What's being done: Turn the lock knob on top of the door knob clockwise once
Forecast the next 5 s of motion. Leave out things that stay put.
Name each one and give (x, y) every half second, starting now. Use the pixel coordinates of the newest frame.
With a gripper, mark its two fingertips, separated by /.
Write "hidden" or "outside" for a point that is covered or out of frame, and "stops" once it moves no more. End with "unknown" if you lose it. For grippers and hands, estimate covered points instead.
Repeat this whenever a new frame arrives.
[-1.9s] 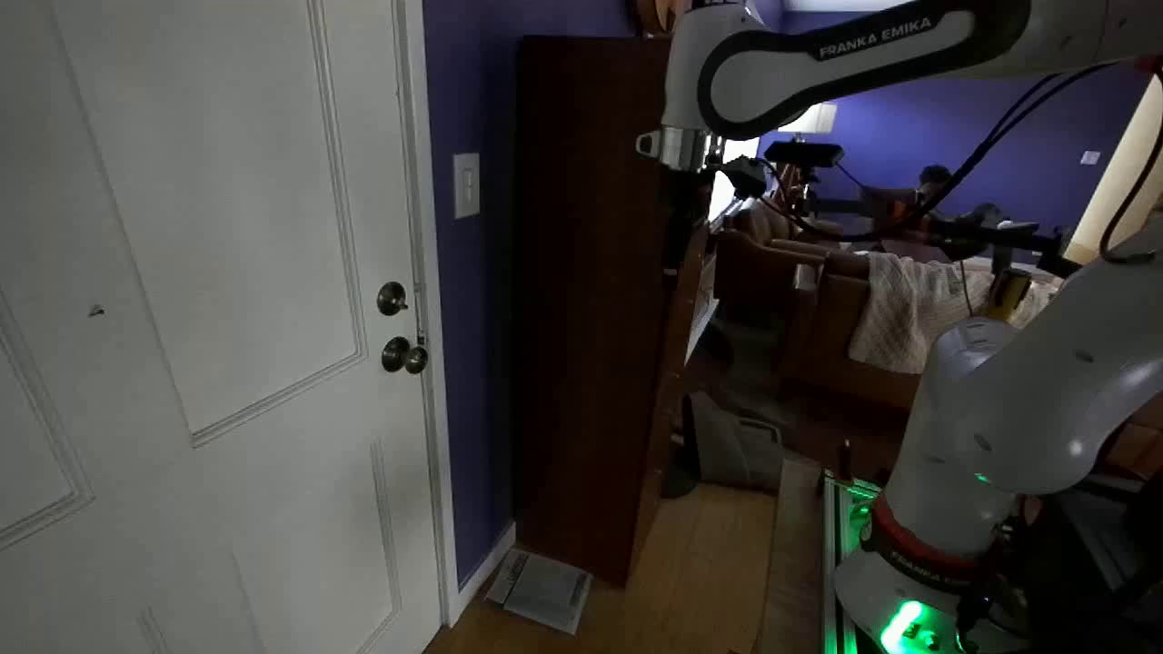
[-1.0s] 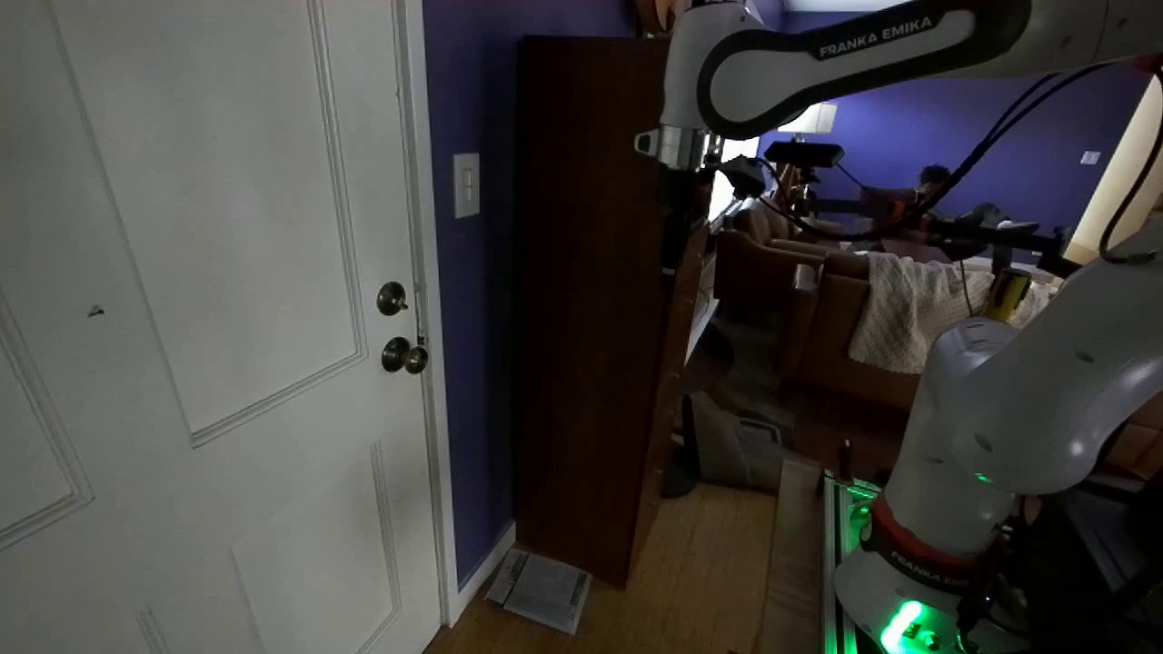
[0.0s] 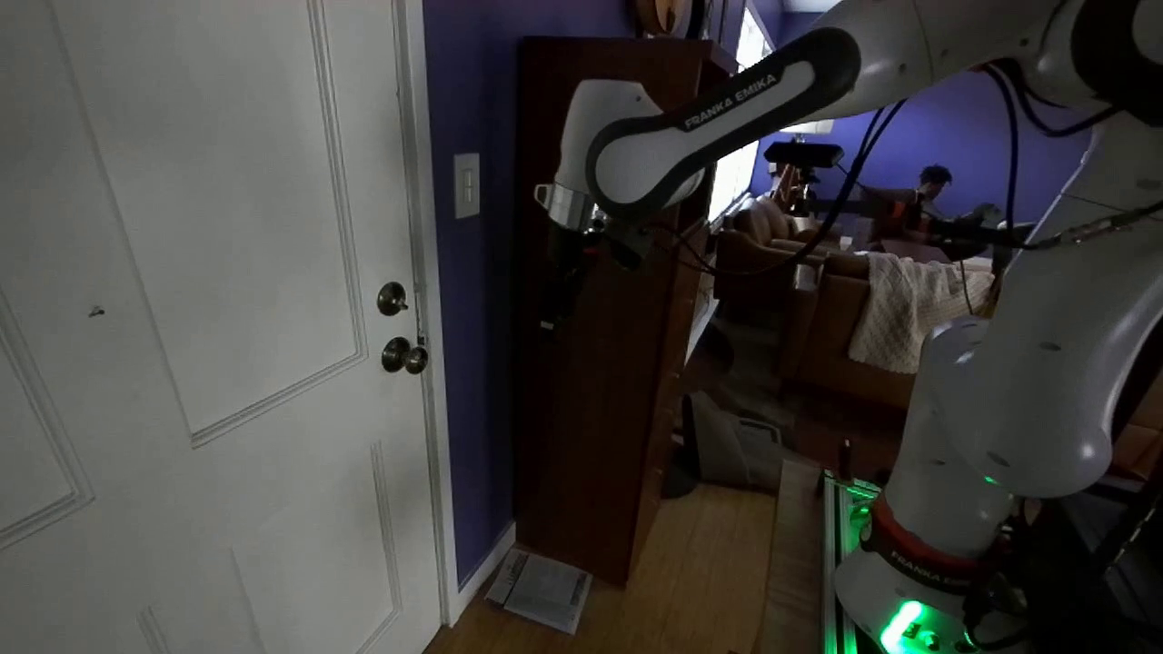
gripper: (564, 316)/(547, 340) (531, 331)/(509, 353) (514, 335)/(489, 356) (510, 334)/(485, 355) (484, 342)/(458, 364) (464, 355)/(444, 371) (450, 360)/(438, 370) (440, 359)/(433, 365) (436, 361)/(428, 367) stops

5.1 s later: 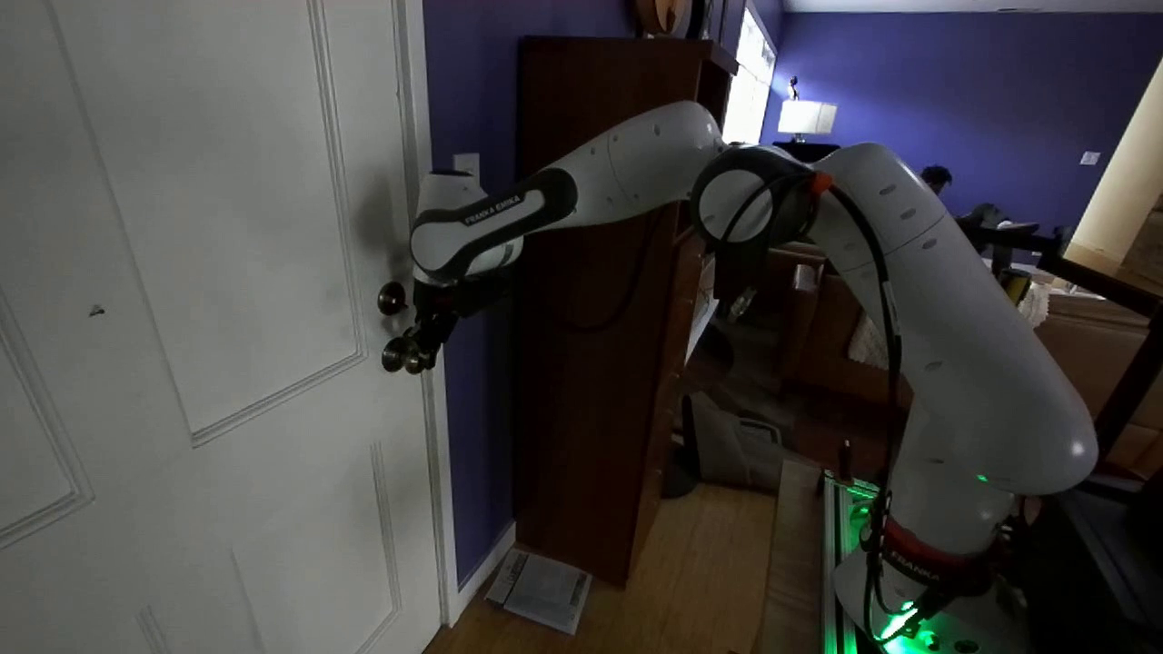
gripper: (430, 365)/(428, 366) (430, 368)/(429, 368) (429, 370)/(429, 369) (429, 371)/(428, 370) (428, 372)/(427, 371) (432, 398)/(429, 393) (448, 413)/(428, 392) (476, 362)/(444, 345) (485, 331)/(451, 328) (469, 334)/(437, 348) (467, 329)/(436, 343)

